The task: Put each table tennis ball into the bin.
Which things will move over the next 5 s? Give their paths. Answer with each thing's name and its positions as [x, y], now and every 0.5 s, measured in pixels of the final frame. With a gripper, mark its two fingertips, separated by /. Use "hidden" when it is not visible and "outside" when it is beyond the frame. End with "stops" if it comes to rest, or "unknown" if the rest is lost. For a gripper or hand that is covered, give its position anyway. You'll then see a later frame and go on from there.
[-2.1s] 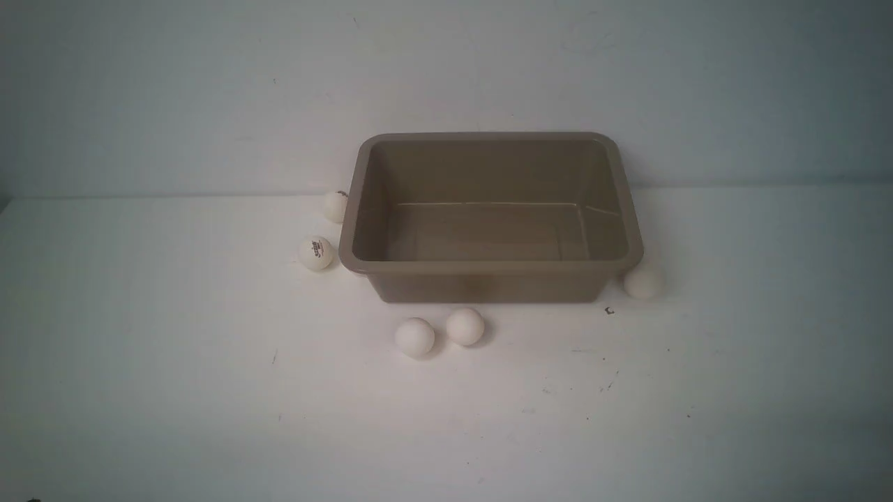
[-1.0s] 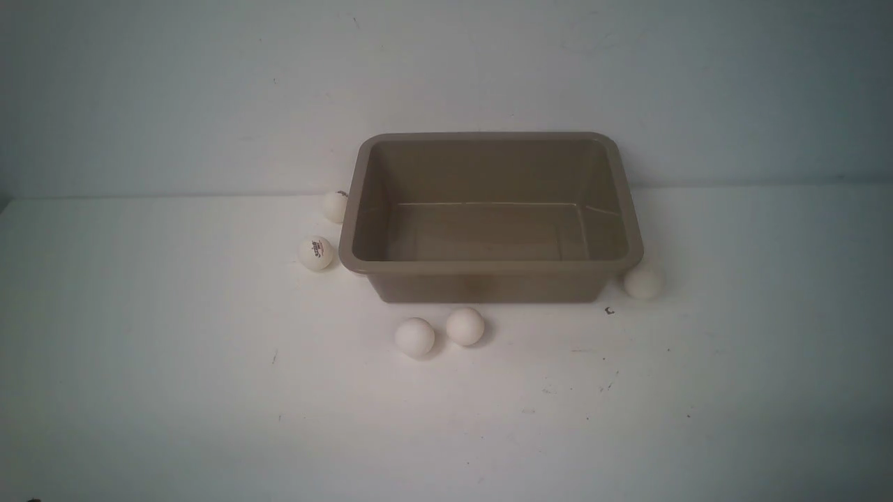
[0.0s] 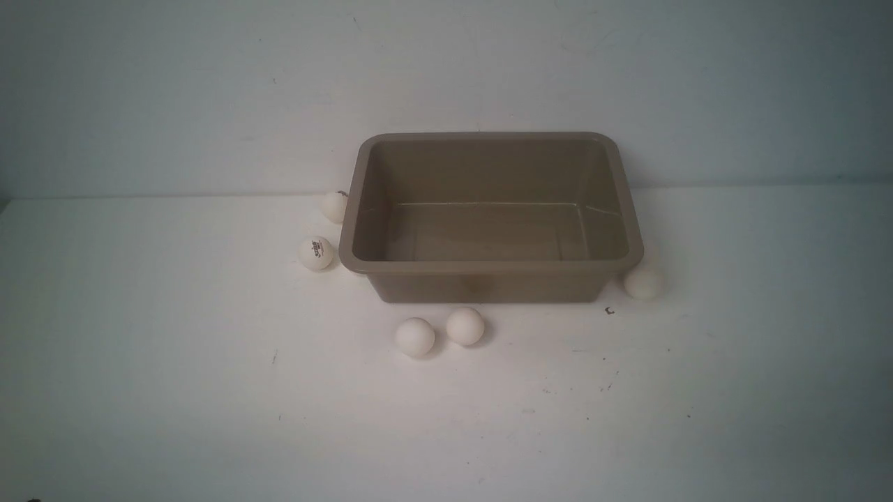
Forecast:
robot's left gripper: outside outside outside [5, 472]/[48, 450] outside/[20, 406] [76, 372]/[137, 392] [110, 345]/[167, 367] [166, 340]/[211, 353] [171, 333]/[216, 348] stops
robot's right gripper: outside outside outside outside outside [846, 314]/[887, 289] [751, 273]/[789, 253] [704, 263]/[736, 246] [671, 280]/[702, 267] [644, 288]/[676, 275] [635, 277]/[669, 267]

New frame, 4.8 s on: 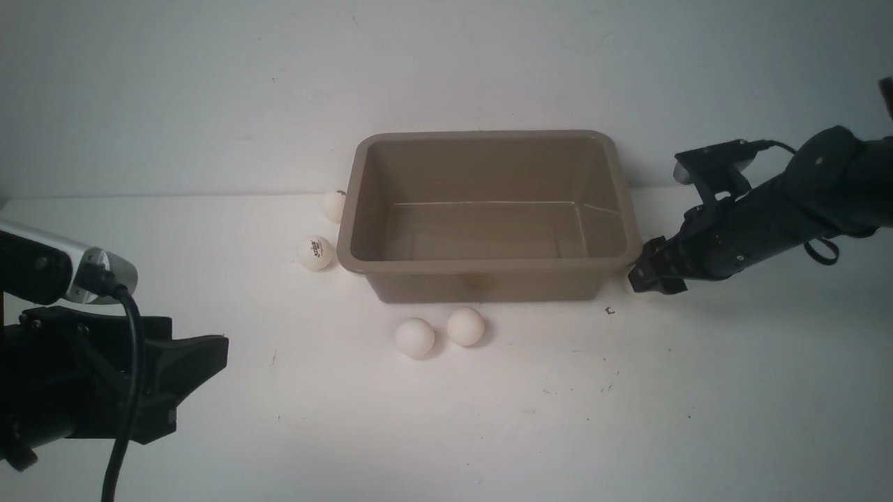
white table tennis ball: [642, 282] [642, 282] [642, 282] [642, 282] hidden hidden hidden [576, 191] [560, 262] hidden hidden
robot's left gripper: [177, 332]/[221, 349] [177, 332]/[222, 350] [178, 333]/[222, 350] [179, 333]/[223, 351] [184, 338]/[227, 356] [184, 338]/[227, 357] [184, 338]/[228, 357] [185, 339]/[229, 358] [190, 344]/[232, 363] [191, 344]/[233, 364] [199, 342]/[240, 362]
robot's right gripper: [637, 283]/[670, 272] [633, 275]/[667, 267] [639, 282]/[674, 274] [640, 279]/[673, 273] [624, 291]/[657, 292] [631, 284]/[657, 285] [662, 182]/[690, 182] [566, 187]/[587, 184] [611, 170]/[645, 165] [674, 234]/[703, 215] [664, 243]/[687, 213]

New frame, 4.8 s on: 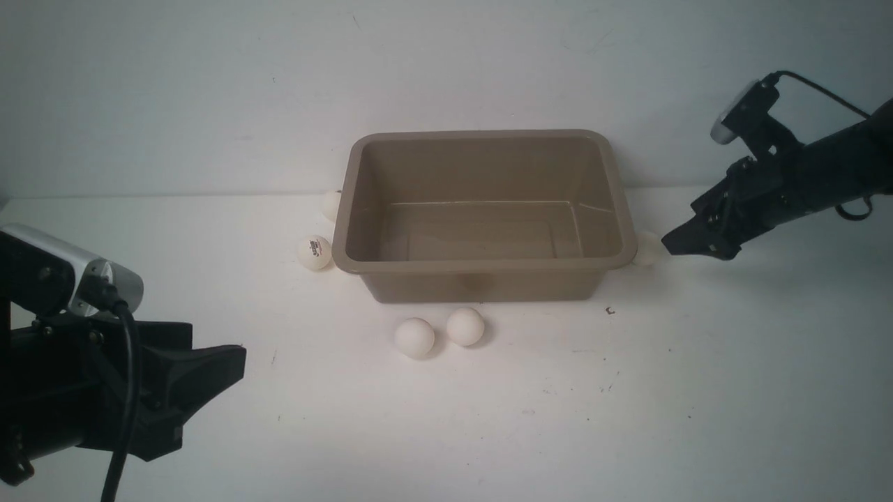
white table tennis ball: [642, 250] [643, 248] [651, 234] [573, 180] [563, 191] [565, 212] stops
robot's left gripper: [197, 340]/[238, 360] [200, 341]/[241, 362] [200, 341]/[241, 361] [200, 340]/[241, 361] [206, 345]/[246, 369] [222, 343]/[259, 362] [231, 143]/[265, 140] [235, 299]/[271, 315] [380, 277]/[412, 291] [395, 326]/[424, 345] [378, 316]/[409, 330]
robot's right gripper: [669, 243]/[692, 214] [641, 259]/[662, 230] [641, 243]/[657, 225] [567, 169]/[583, 148] [554, 160]/[587, 125] outside [692, 24]/outside [689, 16]/outside [688, 18]/outside [685, 26]/[730, 2] [684, 29]/[728, 5]

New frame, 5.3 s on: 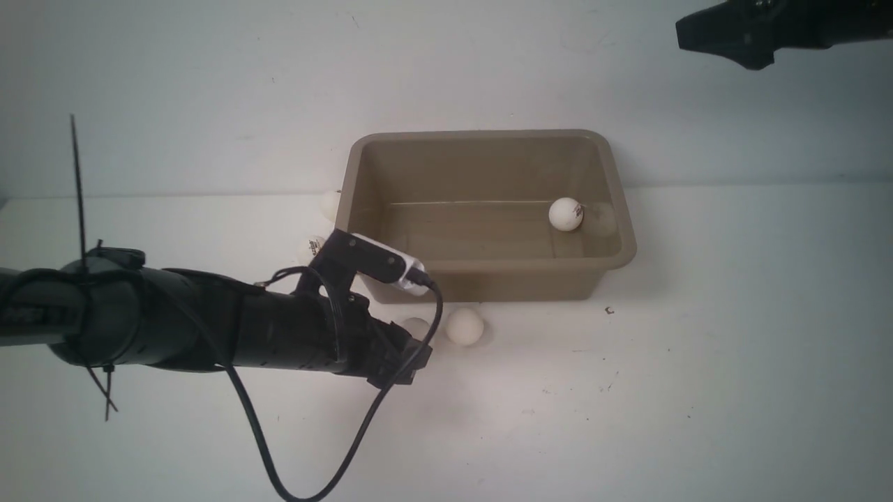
white table tennis ball: [565, 215] [565, 215] [565, 215] [565, 215] [565, 215] [565, 216] [563, 224] [562, 233] [560, 235] [558, 225] [558, 227]
white table tennis ball: [414, 337] [416, 337] [420, 335] [432, 308] [446, 271] [459, 239] [472, 230] [484, 222] [496, 221] [506, 236] [504, 234]
white table tennis ball: [465, 328] [465, 328] [465, 328] [465, 328] [465, 328] [465, 328] hidden hidden hidden [548, 311] [468, 222]
robot's left gripper: [395, 337]/[425, 354] [402, 318]/[432, 334] [405, 338]/[428, 350] [424, 322]/[448, 336] [424, 187]/[447, 207] [420, 191]/[461, 211] [403, 298]/[443, 317] [436, 332]/[477, 348] [458, 321]/[495, 333] [525, 318]/[552, 330] [459, 225]/[486, 242]

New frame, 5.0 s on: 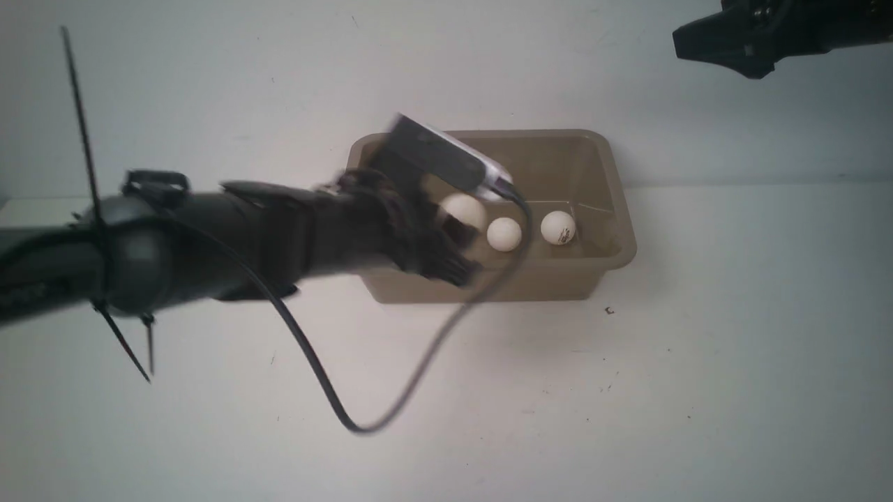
white table tennis ball: [504, 234] [494, 232] [484, 230] [481, 230] [481, 230] [481, 230] [481, 230] [481, 230] [481, 230] [484, 228] [498, 219]
white table tennis ball: [462, 216] [412, 209] [467, 272] [497, 271] [522, 271] [527, 271] [512, 271] [503, 271] [512, 271] [521, 271] [527, 272]
white table tennis ball: hidden [317, 254] [317, 254] [317, 254] [317, 254] [317, 254] [314, 248] [321, 220] [370, 156] [422, 243] [492, 255]
robot's left gripper: [444, 217]/[471, 233] [394, 193]/[428, 215] [293, 133]/[336, 160] [186, 169]/[221, 175] [254, 213]/[275, 236] [299, 221]/[313, 257] [310, 226]/[323, 252] [303, 218]/[312, 237] [372, 134]/[381, 157] [342, 142]/[357, 178] [282, 204]/[290, 242]
robot's right gripper: [680, 41]/[721, 12] [677, 38]/[718, 10] [676, 40]/[716, 12] [674, 43]/[713, 16] [673, 46]/[712, 18] [674, 51]/[713, 22] stops

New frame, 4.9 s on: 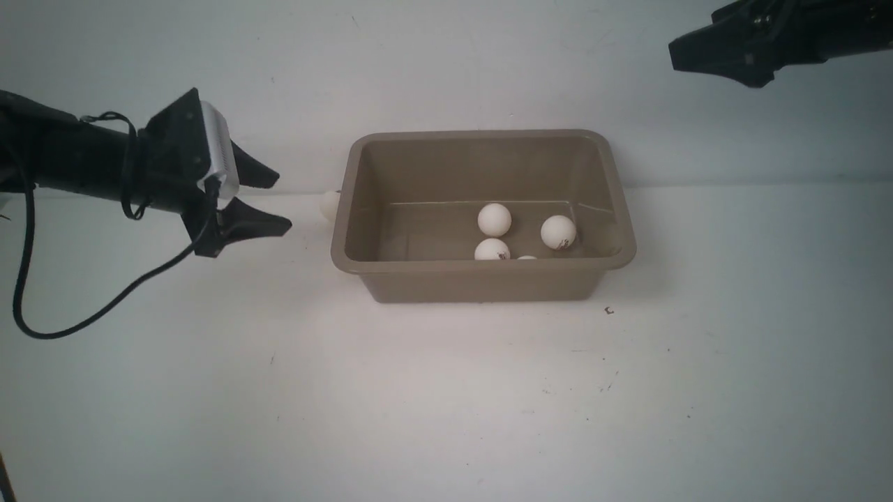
white table tennis ball: [494, 220] [512, 213] [520, 226] [516, 231] [511, 228] [508, 221] stops
white table tennis ball: [491, 255] [495, 254] [481, 254] [466, 256] stops
white table tennis ball: hidden hidden hidden [342, 210] [400, 184] [412, 221] [420, 232] [429, 231] [443, 233] [452, 234] [456, 233]
white table tennis ball: [338, 206] [338, 206] [338, 206] [338, 206] hidden [338, 206] [338, 206] [323, 191] [298, 165] [323, 181] [421, 262]
robot's left gripper: [276, 187]/[285, 226] [331, 243]/[338, 277] [354, 245]/[364, 268] [293, 204]/[301, 228] [422, 167]/[431, 196] [344, 148]/[362, 177] [296, 168]/[313, 195] [332, 187]/[350, 214] [327, 190]/[342, 209] [347, 152]/[356, 175] [401, 184]/[419, 211]

